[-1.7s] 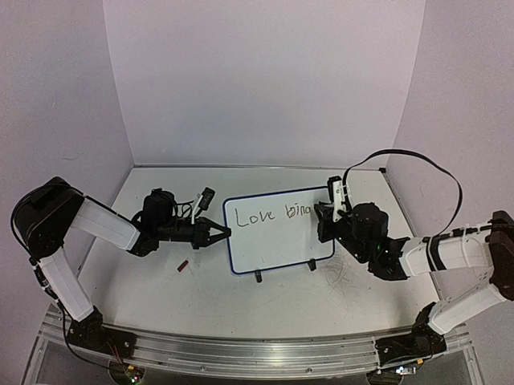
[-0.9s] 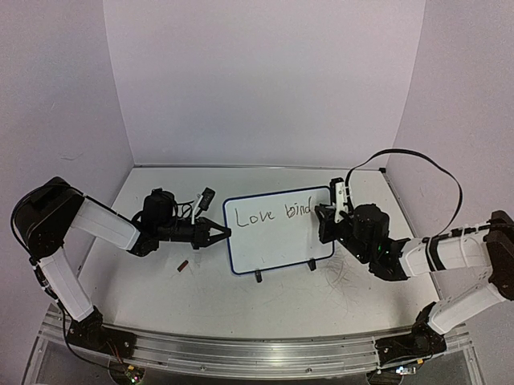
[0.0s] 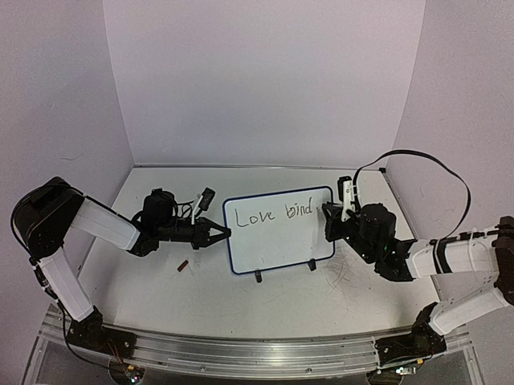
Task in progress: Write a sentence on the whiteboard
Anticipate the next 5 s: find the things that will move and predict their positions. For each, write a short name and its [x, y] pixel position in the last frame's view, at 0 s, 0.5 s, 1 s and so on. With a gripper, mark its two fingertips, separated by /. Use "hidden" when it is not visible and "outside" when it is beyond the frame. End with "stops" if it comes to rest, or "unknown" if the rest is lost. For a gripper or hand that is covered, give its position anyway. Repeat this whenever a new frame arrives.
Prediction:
white marker pen: [333, 206] [331, 203] [329, 204] [331, 205] [334, 207] [337, 208] [344, 209] [323, 214] [312, 216] [300, 219] [281, 224]
right gripper: [323, 205]/[322, 209] [321, 202]/[320, 206] [319, 203]/[318, 207] [321, 205]/[320, 209] [324, 206]/[323, 210] [327, 207]/[326, 211] [333, 208]/[332, 212] [312, 215]/[311, 219] [301, 218]/[300, 222] [290, 221]/[289, 225] [270, 227]/[270, 231]

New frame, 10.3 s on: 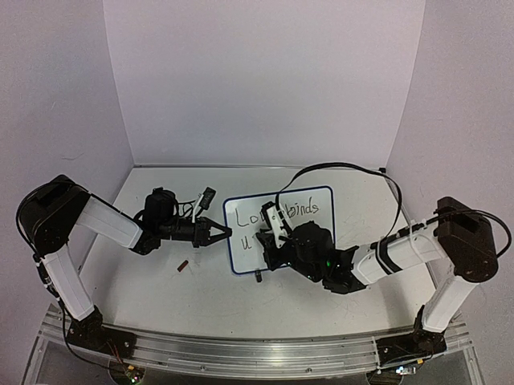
white marker pen: [265, 232] [265, 234] [266, 236] [267, 238] [266, 239] [274, 234] [279, 234] [274, 239] [277, 236] [279, 234] [276, 231]
right gripper: [255, 233]/[255, 237] [256, 236]/[256, 239] [256, 239]/[256, 242] [258, 240]/[258, 243] [257, 242]/[257, 245] [264, 236]/[264, 240] [269, 236]/[269, 240] [264, 242]/[264, 246] [267, 239]/[267, 243] [270, 235]/[270, 239] [266, 232]/[266, 236]

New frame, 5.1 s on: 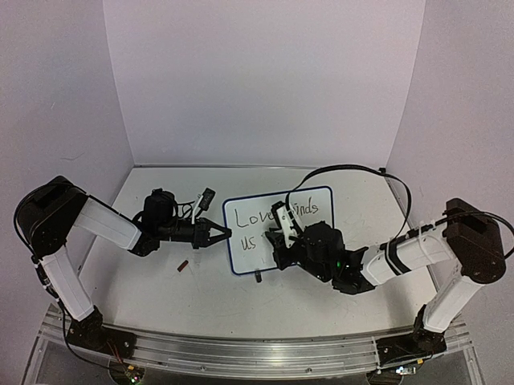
right gripper: [265, 232]/[265, 236] [265, 237]/[265, 240] [266, 239]/[266, 243] [266, 238]/[266, 242] [268, 235]/[268, 238] [269, 231]/[269, 235] [269, 234]/[269, 238] [271, 235]/[271, 238] [274, 228]/[274, 232] [273, 225]/[272, 229] [272, 224]/[272, 228]

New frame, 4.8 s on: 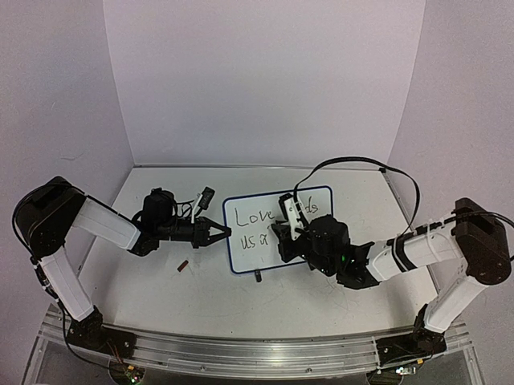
white marker pen: [281, 223] [284, 223] [286, 223] [288, 222] [289, 224] [288, 226] [291, 235] [295, 237] [295, 235] [301, 225] [330, 214]
left gripper: [230, 230]/[230, 233] [230, 230]/[230, 234] [230, 231]/[230, 234] [230, 231]/[230, 234] [230, 231]/[230, 234] [230, 231]/[230, 234] [230, 231]/[230, 234] [230, 231]/[230, 234] [230, 231]/[230, 234] [229, 231]/[229, 234] [219, 217]/[220, 221]
right gripper: [271, 225]/[271, 229] [274, 224]/[273, 228] [276, 224]/[275, 228] [279, 223]/[278, 227] [279, 225]/[278, 229] [279, 228]/[278, 232] [281, 237]/[281, 241] [285, 239]/[284, 243] [285, 237]/[284, 240] [291, 227]/[290, 230] [319, 214]/[318, 218]

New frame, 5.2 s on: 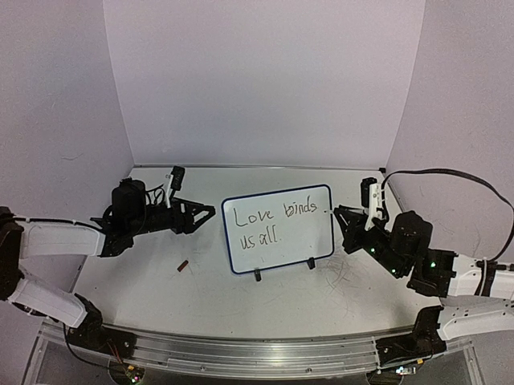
white marker pen: [345, 210] [335, 216] [329, 218] [326, 219] [306, 211] [277, 205] [245, 212] [241, 212] [239, 215] [237, 217] [230, 224]
dark red marker cap: [183, 265] [183, 265] [183, 265] [183, 265] [187, 244] [194, 226] [207, 236] [210, 240] [211, 242] stops
left gripper: [214, 208]/[214, 213] [192, 229]/[194, 238] [187, 248]/[190, 258] [185, 262]/[187, 267] [188, 243]/[189, 248] [197, 223]/[196, 229] [210, 233]/[208, 239] [213, 238]/[211, 244] [214, 239]/[211, 246] stops
right gripper: [334, 209]/[333, 213] [323, 217]/[323, 221] [317, 219]/[316, 223] [314, 221]/[313, 225] [294, 214]/[293, 218] [264, 209]/[263, 213] [233, 216]/[233, 221] [229, 216]/[229, 221] [227, 220]/[227, 225] [225, 224]/[225, 229] [218, 230]/[218, 235]

